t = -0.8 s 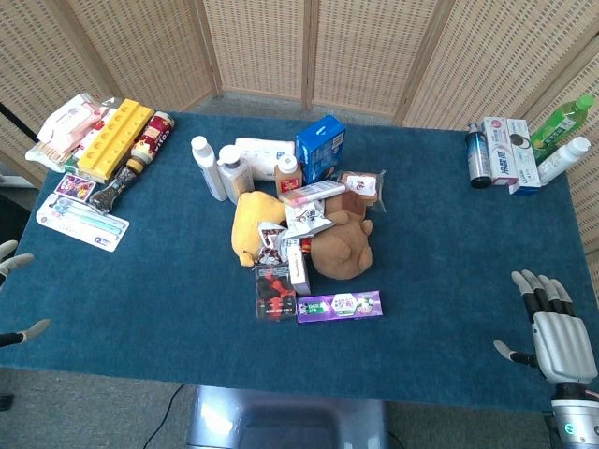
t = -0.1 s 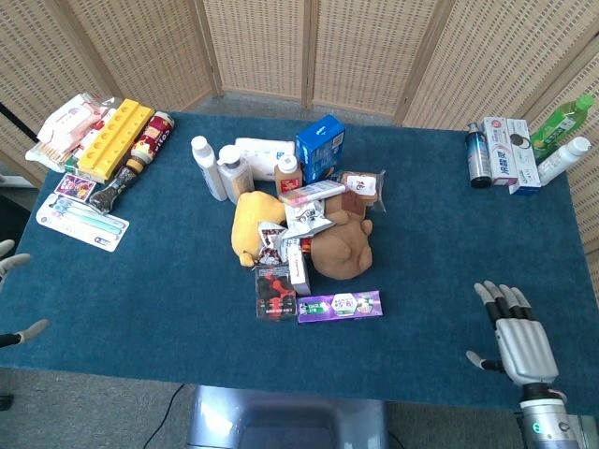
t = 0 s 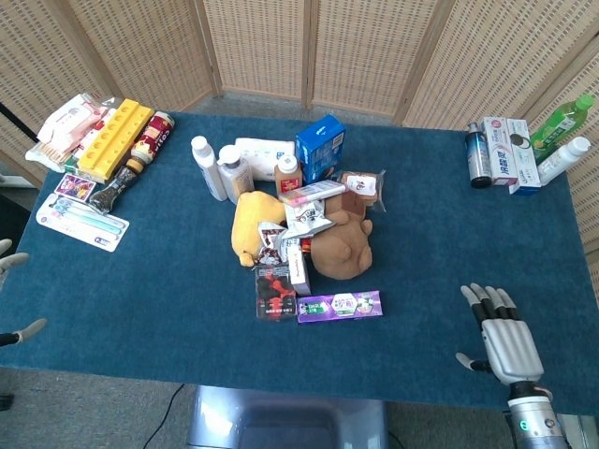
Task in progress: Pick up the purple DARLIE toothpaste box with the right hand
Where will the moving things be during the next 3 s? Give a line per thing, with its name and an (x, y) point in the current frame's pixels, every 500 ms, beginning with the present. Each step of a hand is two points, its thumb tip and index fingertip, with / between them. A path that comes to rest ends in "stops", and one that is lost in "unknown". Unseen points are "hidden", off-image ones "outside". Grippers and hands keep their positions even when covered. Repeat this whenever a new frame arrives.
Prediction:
purple DARLIE toothpaste box: (340, 307) (340, 307) (340, 307) (340, 307) (340, 311) (356, 304) (369, 293)
right robot hand: (457, 355)/(463, 287) (407, 347)/(404, 282) (371, 341)/(364, 278) (357, 333)/(352, 276) (357, 332)/(356, 289) (373, 325)/(376, 289) (387, 316)/(390, 278)

